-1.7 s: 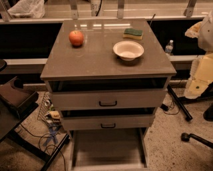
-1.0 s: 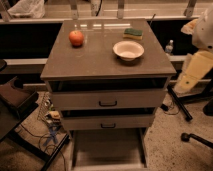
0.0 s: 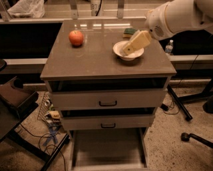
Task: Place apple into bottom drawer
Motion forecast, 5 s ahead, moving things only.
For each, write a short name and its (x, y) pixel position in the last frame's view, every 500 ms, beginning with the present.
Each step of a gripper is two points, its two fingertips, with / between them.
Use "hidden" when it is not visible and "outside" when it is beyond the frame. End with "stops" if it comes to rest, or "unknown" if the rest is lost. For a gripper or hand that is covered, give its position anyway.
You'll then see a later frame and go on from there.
red apple: (76, 38) (76, 38) (76, 38) (76, 38) (76, 38) (76, 38) (76, 38) (75, 38) (72, 39) (69, 39) (69, 39)
robot gripper: (122, 55)/(120, 51) (111, 52)/(109, 48) (99, 48)/(97, 44) (88, 46)/(86, 42) (78, 45)/(77, 42) (70, 46)/(69, 42) (67, 46)/(69, 40) (65, 45)/(70, 37) (64, 44)/(69, 36) stops

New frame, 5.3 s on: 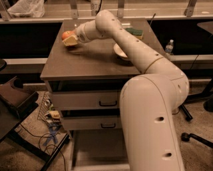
red apple: (69, 38) (78, 33) (90, 39) (94, 51) (94, 67) (106, 90) (114, 95) (109, 104) (103, 121) (98, 138) (99, 150)
robot gripper: (63, 42)/(68, 34) (72, 39)/(78, 28) (84, 45)/(93, 32) (88, 59)/(98, 42) (86, 77)/(97, 56) (98, 100)/(110, 79) (106, 105)/(118, 84) (102, 113)/(113, 93) (97, 131)/(104, 110) (94, 148)/(99, 128) (95, 158)/(100, 141)

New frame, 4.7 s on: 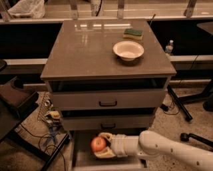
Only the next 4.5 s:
red apple: (99, 144) (99, 152) (101, 152) (102, 148) (104, 146) (106, 146) (107, 146) (110, 147) stops
robot gripper: (95, 154)/(99, 135) (96, 161)/(100, 144) (97, 160)/(102, 144) (98, 155)/(104, 140) (100, 153)/(106, 139) (103, 153)/(107, 139) (104, 152)/(108, 139) (108, 154)/(112, 141) stops

